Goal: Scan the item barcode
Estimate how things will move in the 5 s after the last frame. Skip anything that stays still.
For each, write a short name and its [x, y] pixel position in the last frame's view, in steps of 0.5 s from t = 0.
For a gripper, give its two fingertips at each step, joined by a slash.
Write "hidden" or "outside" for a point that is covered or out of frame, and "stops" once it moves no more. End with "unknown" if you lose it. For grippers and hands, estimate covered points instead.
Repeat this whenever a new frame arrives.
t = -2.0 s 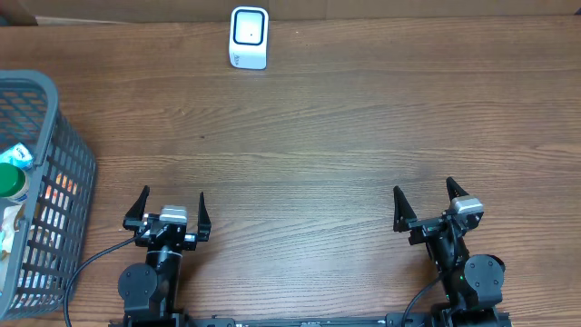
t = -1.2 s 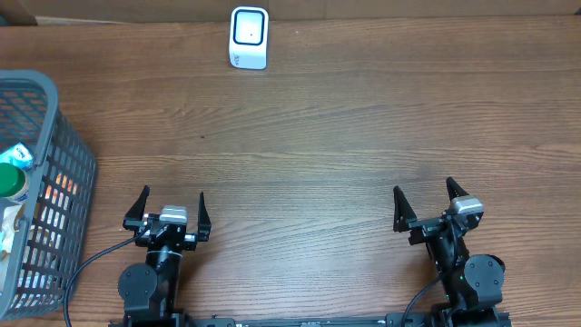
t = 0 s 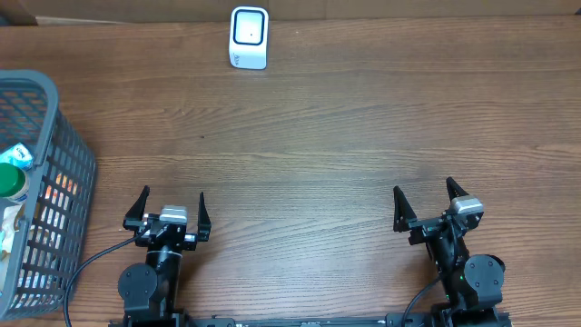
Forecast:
jar with green lid: [12, 183] [12, 183] [12, 183] hidden [12, 183] [12, 183] [12, 183] [12, 183] [12, 183] [14, 165] [30, 71]
robot's left gripper: [149, 188]/[200, 194] [143, 190]/[191, 186] [109, 147]/[166, 136] [110, 105]/[164, 96] outside outside outside/[13, 157] outside/[16, 165] outside/[21, 172] outside/[4, 163] outside

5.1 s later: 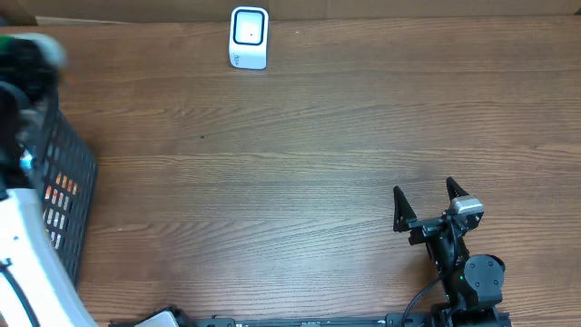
jar with green lid: [33, 53] [222, 128] [275, 148] stops
small teal tissue pack: [14, 162] [14, 162] [14, 162] [14, 162] [14, 162] [14, 162] [13, 160] [12, 157] [12, 155] hidden [220, 121]
robot's left gripper: [29, 74]/[58, 50] [232, 139]/[260, 136] [259, 148]/[296, 152] [196, 87]/[247, 81] outside outside/[19, 170] outside/[25, 171] outside/[23, 158] [15, 174]/[16, 173] outside [226, 154]/[226, 154]

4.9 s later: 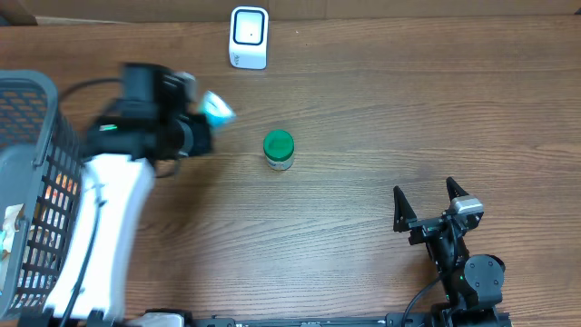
small teal tissue pack: [214, 111] [241, 162] [247, 173] stops
brown and cream snack bag: [18, 227] [18, 227] [18, 227] [18, 227] [18, 227] [18, 227] [18, 227] [18, 227] [21, 223] [19, 200] [9, 181]
small orange tissue pack: [59, 190] [59, 190] [59, 190] [59, 190] [62, 188] [65, 187] [65, 186] [63, 183] [60, 185] [34, 173] [58, 170]
robot's left gripper: [210, 138]/[210, 138] [226, 175]/[261, 170] [86, 76]/[134, 55] outside [8, 223]/[42, 183] [26, 226]/[60, 193] [30, 225]/[65, 196] [37, 212]/[63, 190] [49, 198]/[50, 197] [24, 188]/[24, 187] outside

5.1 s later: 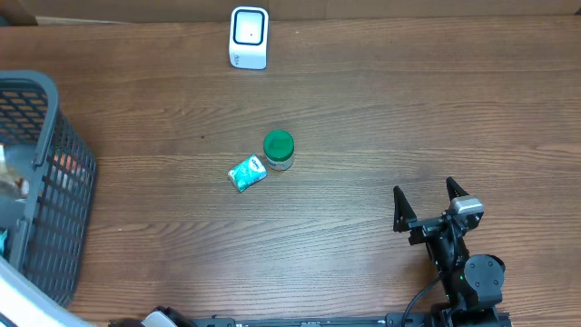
brown and cream snack bag: [7, 178] [13, 127] [161, 188] [217, 152] [229, 145] stops
small orange tissue pack: [65, 170] [63, 177] hidden [63, 177] [63, 177] [63, 177] [63, 177] [63, 177] [64, 176] [65, 174] [87, 148]
robot's left gripper: outside outside [163, 131]/[163, 130] [203, 128]/[233, 130] [201, 125]/[233, 126] [134, 94]/[187, 90] outside outside/[11, 160] [44, 198]/[62, 175] [59, 178]/[60, 178] outside

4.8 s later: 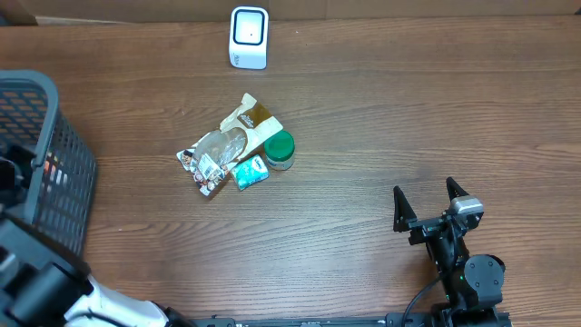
small orange tissue pack: [52, 170] [141, 116] [217, 116] [284, 153] [311, 167] stops
robot's left gripper: [42, 173]/[42, 173] [58, 97]/[58, 97] [299, 124]/[299, 124] [302, 156]/[325, 159] [184, 75]/[214, 71] outside outside/[13, 201] outside/[22, 230] outside/[2, 246] [5, 226]/[5, 226] outside

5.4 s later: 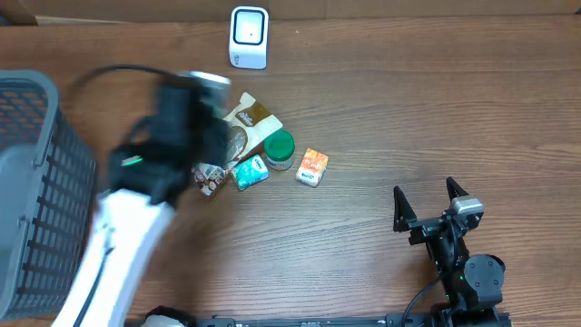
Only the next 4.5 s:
teal plastic pouch: hidden [282, 184] [291, 195] stops
robot's left gripper: [202, 123]/[202, 123] [295, 180]/[295, 180] [286, 169]/[312, 175] [181, 105]/[222, 107] [117, 109]/[164, 105] stops
robot's right gripper: [399, 188]/[446, 179] [399, 188]/[445, 179] [399, 188]/[445, 179] [399, 188]/[445, 179] [399, 188]/[445, 179] [399, 188]/[446, 178] [381, 197]/[419, 180] [343, 187]/[371, 188] [307, 193]/[326, 200] [309, 188]/[319, 194]

